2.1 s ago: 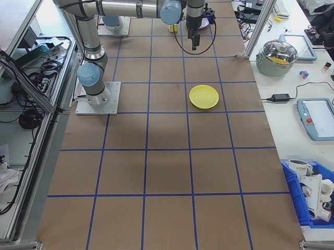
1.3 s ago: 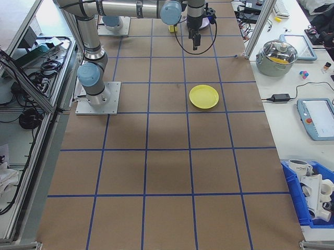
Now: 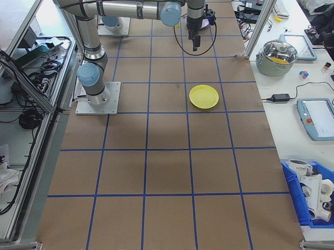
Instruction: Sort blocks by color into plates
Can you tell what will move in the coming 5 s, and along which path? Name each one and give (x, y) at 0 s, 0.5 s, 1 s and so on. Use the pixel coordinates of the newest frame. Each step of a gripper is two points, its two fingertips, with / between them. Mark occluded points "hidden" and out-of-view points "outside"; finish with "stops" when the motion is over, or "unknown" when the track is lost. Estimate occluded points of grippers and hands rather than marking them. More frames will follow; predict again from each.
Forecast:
yellow block: (175, 23) (173, 34) (172, 45) (172, 56) (172, 65) (172, 69) (172, 73) stops
right gripper: (195, 51)/(197, 48) (195, 51)/(197, 48) (195, 51)/(197, 48) (195, 51)/(197, 48) (195, 51)/(197, 48) (194, 52)/(196, 49) (194, 53)/(196, 50) (194, 54)/(196, 50) (194, 54)/(196, 51) (195, 55)/(197, 51) (188, 60)/(191, 57)
left gripper: (176, 24)/(176, 20) (174, 34)/(174, 30) (173, 44)/(174, 41) (173, 56)/(174, 52) (173, 65)/(174, 61) (173, 69)/(174, 65) (173, 73)/(174, 69) (174, 73)/(174, 69) (174, 68)/(173, 63) (173, 61)/(173, 56) outside

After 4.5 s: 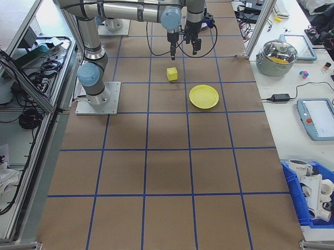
yellow block: (172, 74) (172, 74) (172, 74) (172, 74) (172, 74) (172, 74) (172, 74) (178, 73) (192, 73) (200, 77) (202, 84)
right gripper: (195, 55)/(197, 51) (187, 60)/(190, 57) (180, 66)/(184, 63) (175, 70)/(179, 67) (175, 73)/(179, 69) (174, 74)/(178, 71) (173, 76)/(177, 72) (179, 77)/(182, 73) (193, 77)/(195, 72) (201, 80)/(203, 75) (202, 86)/(206, 82)

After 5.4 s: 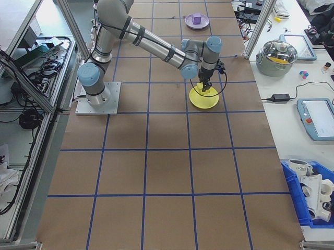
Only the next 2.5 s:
yellow block: (203, 89) (205, 90) (208, 91) stops
right gripper: (204, 91)/(207, 86) (202, 83)/(205, 79) (200, 76)/(202, 72) (194, 64)/(195, 60) (179, 46)/(179, 42) (174, 47)/(174, 44)

